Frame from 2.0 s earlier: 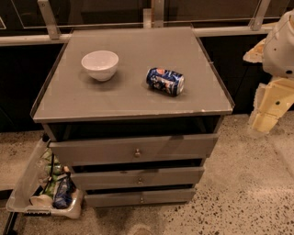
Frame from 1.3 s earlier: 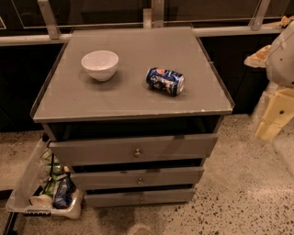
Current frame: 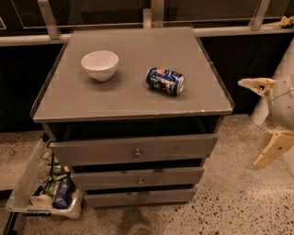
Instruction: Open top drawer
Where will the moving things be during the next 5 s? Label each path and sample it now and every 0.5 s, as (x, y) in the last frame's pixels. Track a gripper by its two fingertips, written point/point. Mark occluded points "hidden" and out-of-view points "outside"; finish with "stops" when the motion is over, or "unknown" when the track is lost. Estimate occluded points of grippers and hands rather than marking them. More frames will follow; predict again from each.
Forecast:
robot gripper: (238, 83)/(254, 166) (233, 94)/(247, 174) (223, 110)/(232, 181) (210, 119)/(214, 181) (209, 120)/(213, 182) (199, 125)/(199, 184) (192, 126)/(190, 183) (188, 123)/(184, 178) (183, 121)/(179, 174) (179, 120)/(178, 171) (178, 122)/(178, 168)

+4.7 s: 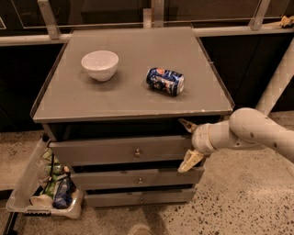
grey wooden drawer: (135, 141) (135, 141) (135, 141) (134, 143) (133, 146) (134, 146) (134, 146) (134, 146) (133, 147) (133, 148) (133, 150)
robot gripper: (179, 120)/(179, 171) (177, 123)/(177, 167) (175, 128)/(175, 157) (174, 133)/(174, 149) (175, 139)/(175, 154) (176, 139)/(176, 155) (176, 139)/(176, 162) (177, 136)/(179, 175) (178, 137)/(178, 173) (177, 143)/(176, 164) (177, 146)/(177, 165)

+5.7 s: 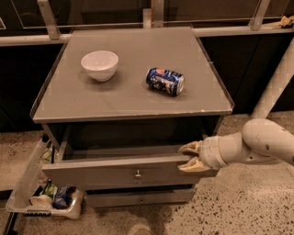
grey wooden drawer: (133, 153) (133, 153) (133, 153) (133, 154) (132, 157) (131, 162) (132, 164) stops
robot gripper: (178, 151)/(178, 167) (178, 151)/(178, 167) (181, 148)/(181, 183) (183, 147)/(182, 194) (181, 158)/(181, 177) (180, 167)/(181, 184) (181, 171)/(183, 188) (181, 171)/(182, 188) (180, 171)/(181, 188) (187, 161)/(195, 217) (192, 163)/(195, 226)

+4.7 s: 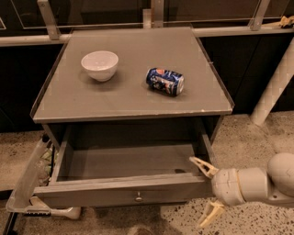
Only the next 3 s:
grey wooden drawer: (132, 164) (132, 167) (131, 171) stops
robot gripper: (190, 158)/(200, 227) (190, 168)/(193, 219) (187, 182)/(188, 200) (186, 186)/(188, 204) (186, 187)/(187, 204) (186, 187)/(188, 209) (185, 186)/(192, 223)

